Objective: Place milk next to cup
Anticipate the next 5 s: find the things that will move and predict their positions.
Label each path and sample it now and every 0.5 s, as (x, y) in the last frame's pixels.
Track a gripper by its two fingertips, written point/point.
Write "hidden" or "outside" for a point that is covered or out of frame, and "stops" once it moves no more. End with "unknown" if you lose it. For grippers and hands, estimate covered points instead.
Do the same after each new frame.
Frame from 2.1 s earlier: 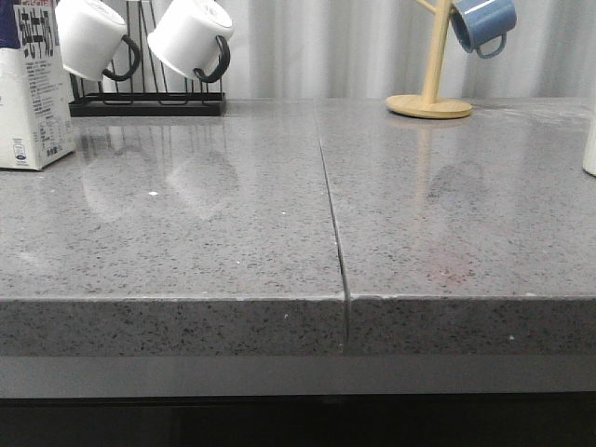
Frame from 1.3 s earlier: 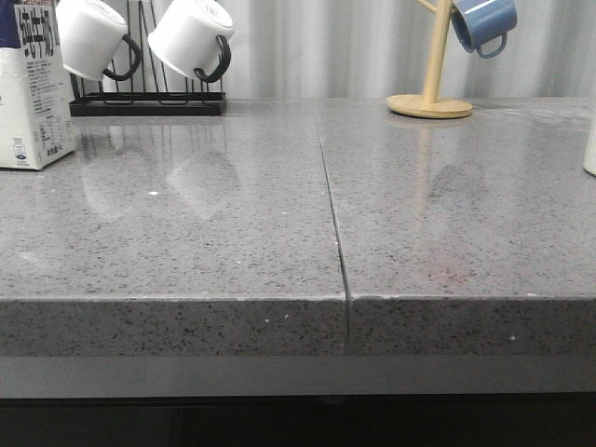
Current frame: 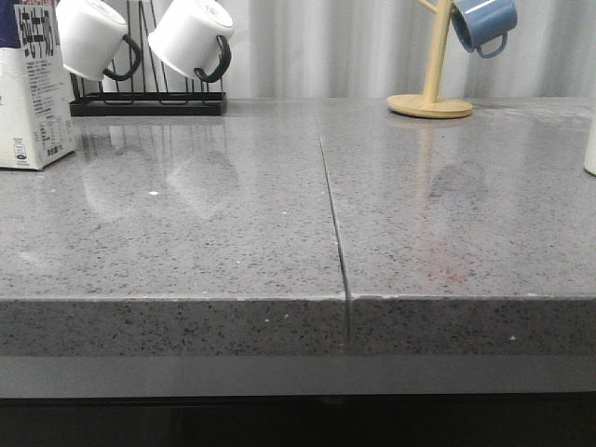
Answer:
cream HOME mug: (592, 142) (592, 142) (592, 142) (593, 140) (555, 135) (454, 128) (354, 121) (330, 122) stops
robot's right gripper: outside outside outside outside outside (467, 86)/(469, 86) (375, 113)/(377, 113) (363, 119)/(392, 120) (416, 111)/(445, 112) (575, 27)/(575, 27) outside

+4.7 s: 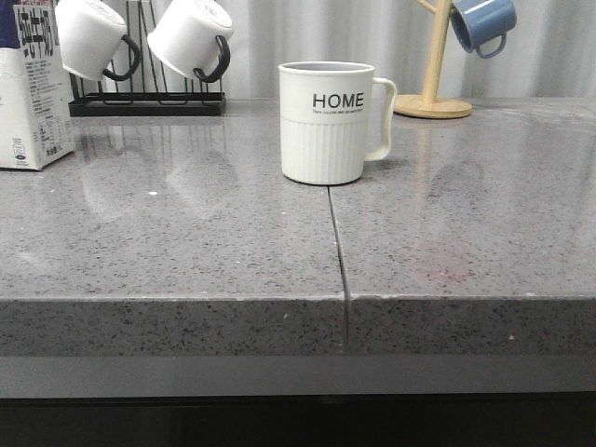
blue and white milk carton: (27, 82) (27, 82) (27, 82) (27, 82) (27, 82) (27, 82) (25, 82) (23, 82) (67, 82) (132, 82) (196, 83)
robot's left gripper: outside outside outside outside outside outside outside/(49, 20) outside/(43, 21) outside outside (224, 3)/outside

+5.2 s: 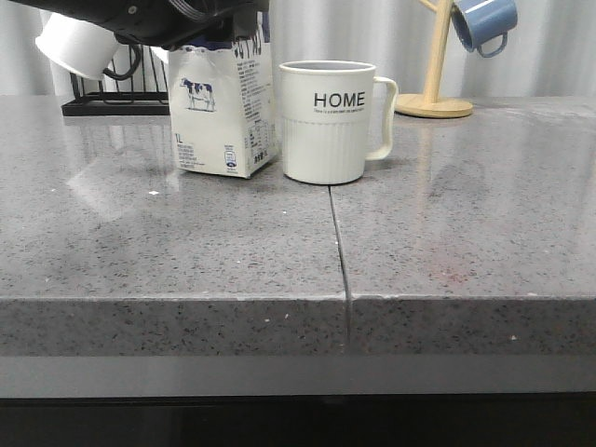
robot's left gripper: (231, 11)/(276, 7) (226, 13)/(283, 7) (211, 13)/(281, 5) outside outside outside stops

